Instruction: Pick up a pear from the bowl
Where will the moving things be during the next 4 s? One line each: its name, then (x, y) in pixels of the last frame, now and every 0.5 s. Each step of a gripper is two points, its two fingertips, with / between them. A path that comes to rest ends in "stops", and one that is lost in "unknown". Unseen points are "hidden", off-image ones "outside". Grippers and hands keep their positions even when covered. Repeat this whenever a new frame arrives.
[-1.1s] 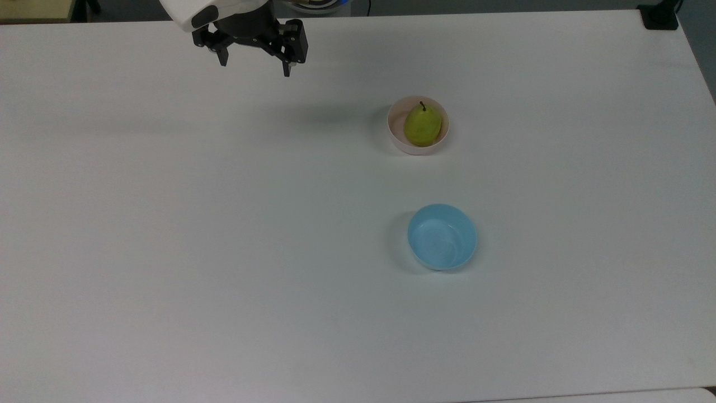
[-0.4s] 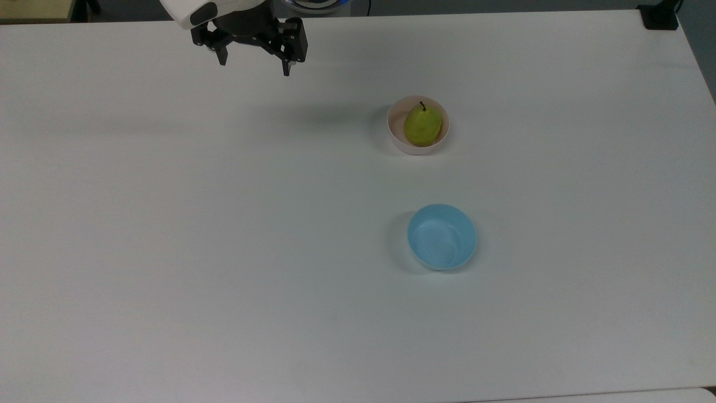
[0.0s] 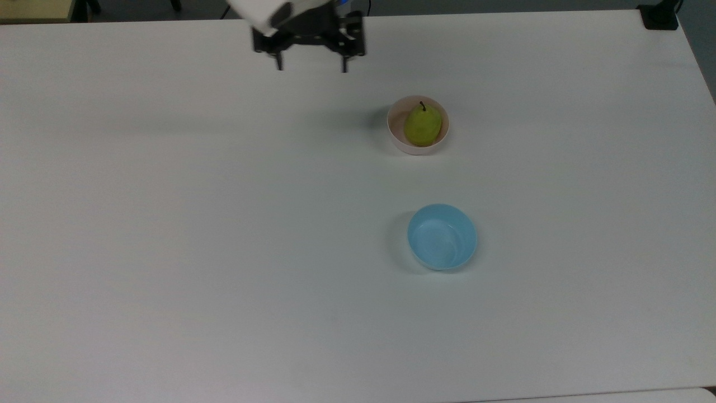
green pear: (423, 124) (423, 124) (423, 124) (423, 124) (414, 119) (400, 110) (344, 114) (319, 147) (319, 161)
gripper: (282, 64)/(341, 66) (373, 79)/(426, 71) (395, 108)/(440, 97) (402, 125)/(444, 114) (408, 126)/(441, 117) (395, 114)/(432, 106) (324, 113)/(366, 108) (298, 145)/(336, 140) (295, 159)/(337, 154)

